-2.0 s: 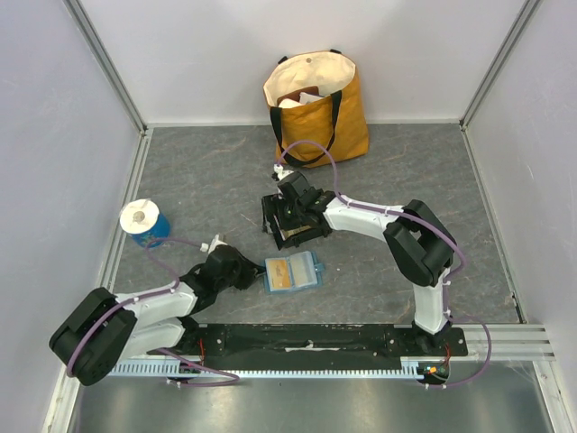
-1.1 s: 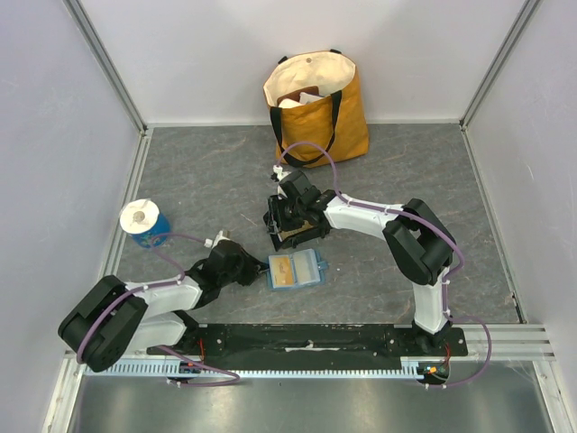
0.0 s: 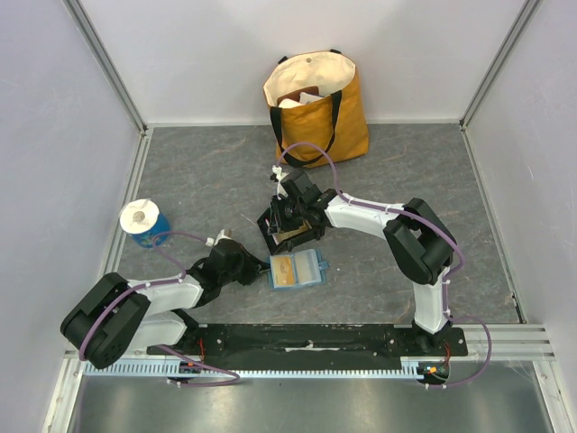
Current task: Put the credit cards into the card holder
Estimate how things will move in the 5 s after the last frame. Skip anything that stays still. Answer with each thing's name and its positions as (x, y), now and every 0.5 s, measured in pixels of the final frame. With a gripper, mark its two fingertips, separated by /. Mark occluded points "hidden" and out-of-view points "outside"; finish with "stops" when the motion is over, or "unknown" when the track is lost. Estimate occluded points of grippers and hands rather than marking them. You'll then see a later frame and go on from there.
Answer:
blue card holder: (298, 270) (298, 270) (298, 270) (298, 269) (299, 269) (300, 268) (301, 268) (298, 269) (297, 268) (300, 264) (304, 260)
black card tray: (289, 226) (287, 227) (285, 228) (284, 228) (284, 228) (282, 228) (281, 227) (286, 226) (297, 222) (307, 219) (305, 219)
orange credit card: (289, 229) (287, 230) (285, 232) (285, 232) (285, 232) (283, 231) (281, 230) (285, 229) (295, 226) (305, 223) (303, 222)
robot's left gripper: (271, 266)/(271, 266) (271, 267)/(271, 267) (272, 267)/(272, 267) (272, 267)/(272, 267) (274, 265)/(274, 265) (275, 263)/(275, 263) (276, 262)/(276, 262) (270, 265)/(270, 265) (269, 265)/(269, 265) (274, 258)/(274, 258) (280, 252)/(280, 252)
robot's right gripper: (271, 232)/(273, 231) (270, 232)/(272, 232) (270, 228)/(270, 228) (261, 230)/(274, 227) (261, 237)/(270, 235) (261, 237)/(266, 236) (260, 235)/(265, 235) (279, 227)/(289, 225) (306, 216)/(318, 215) (289, 222)/(304, 219) (278, 226)/(293, 224)

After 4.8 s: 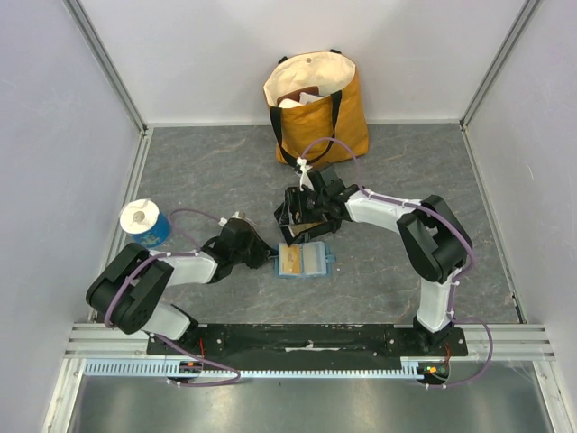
blue card holder: (304, 260) (305, 259) (306, 259) (307, 258) (307, 258) (307, 258) (308, 259) (308, 260) (306, 267) (301, 281) (298, 288)
black card tray: (307, 219) (302, 217) (297, 215) (292, 214) stops
orange credit card: (305, 222) (299, 222) (294, 221) (289, 221) (288, 220) (286, 218) (286, 219) (287, 219) (301, 221) (331, 224) (342, 252)
robot's left gripper: (279, 254)/(279, 254) (283, 251)/(283, 251) (283, 250)/(283, 250) (284, 250)/(284, 250) (284, 250)/(284, 250) (284, 250)/(284, 250) (284, 250)/(284, 250) (285, 251)/(285, 251) (284, 256)/(284, 256) (278, 270)/(278, 270) (273, 278)/(273, 278)
robot's right gripper: (281, 224)/(296, 222) (280, 225)/(290, 223) (282, 224)/(287, 223) (283, 223)/(286, 223) (284, 222)/(285, 222) (283, 222)/(283, 221) (281, 224)/(283, 223) (282, 223)/(282, 223) (291, 213)/(291, 213) (329, 212)/(329, 212) (343, 250)/(343, 250)

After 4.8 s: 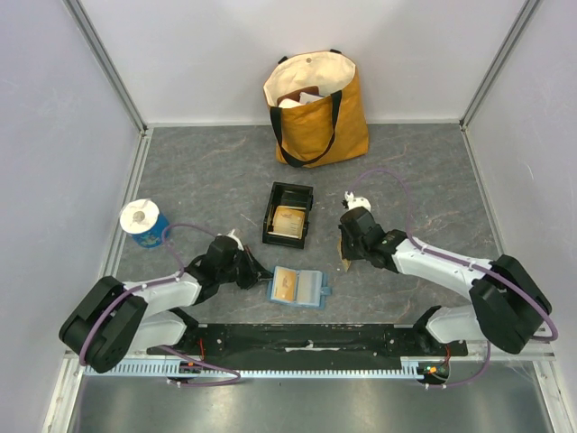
orange credit card: (344, 253) (339, 250) (330, 250) (297, 269) (288, 264) (287, 265) (295, 267) (302, 277) (300, 280) (300, 283) (298, 285)
robot's right gripper: (344, 249)/(344, 249) (343, 252)/(343, 252) (328, 248)/(328, 248) (297, 265)/(297, 265) (290, 260)/(290, 260) (288, 263)/(288, 263) (297, 264)/(297, 264) (301, 275)/(301, 275) (300, 280)/(300, 280) (306, 283)/(306, 283) (297, 284)/(297, 284)

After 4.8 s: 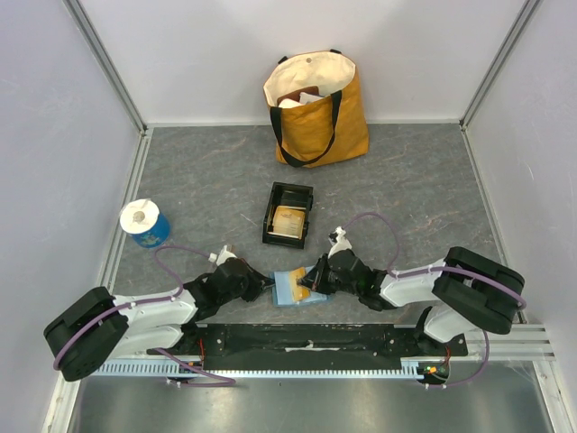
orange credit card: (300, 284) (296, 286) (292, 287) (288, 289) (287, 289) stops
robot's right gripper: (300, 283)/(300, 283) (293, 285)/(293, 285) (293, 280)/(306, 281) (289, 288)/(296, 287) (288, 289)/(296, 288) (303, 275)/(320, 275) (309, 280)/(327, 280) (308, 285)/(325, 285) (307, 288)/(318, 287) (303, 287)/(317, 285) (301, 285)/(316, 284)

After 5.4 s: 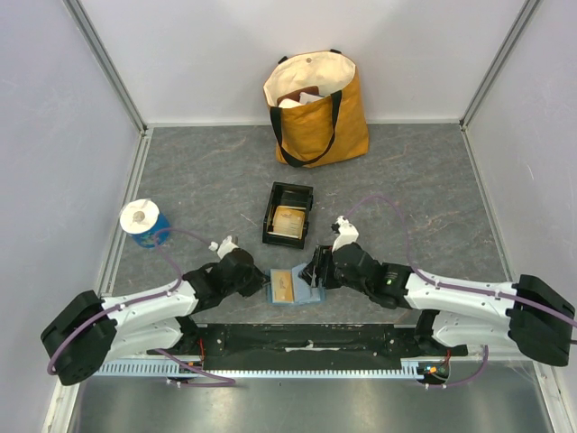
blue card holder: (295, 285) (290, 286) (287, 287) (289, 286) (294, 286) (300, 287) (306, 288) (310, 289) stops
robot's left gripper: (270, 279)/(270, 279) (269, 273)/(269, 273) (266, 273)/(266, 273) (267, 273)/(267, 273) (272, 272)/(272, 272) (291, 274)/(297, 273) (311, 283)/(318, 283) (310, 278)/(310, 278) stops
robot's right gripper: (301, 274)/(316, 272) (315, 280)/(328, 270) (312, 298)/(320, 286) (314, 291)/(319, 285) (323, 280)/(329, 278) (324, 281)/(331, 280) (326, 278)/(338, 278) (338, 279)/(347, 281) (334, 285)/(342, 285) (325, 285)/(340, 284) (323, 290)/(337, 286)

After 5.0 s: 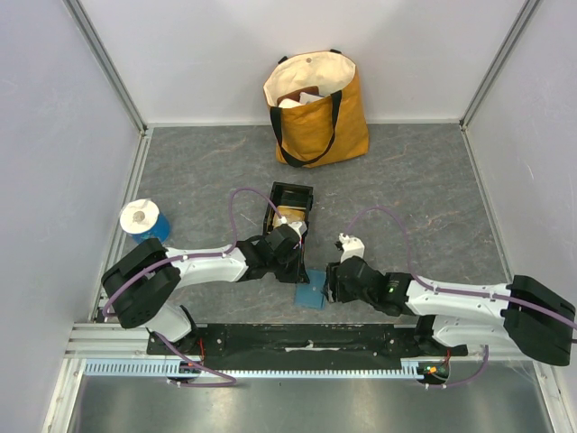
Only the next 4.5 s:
robot's right gripper: (323, 290)/(338, 286) (333, 285)/(344, 284) (328, 285)/(337, 284) (335, 279)/(336, 279) (339, 288)/(339, 288) (335, 287)/(335, 287) (328, 284)/(328, 284) (325, 284)/(325, 284) (324, 289)/(324, 289) (320, 287)/(320, 287)

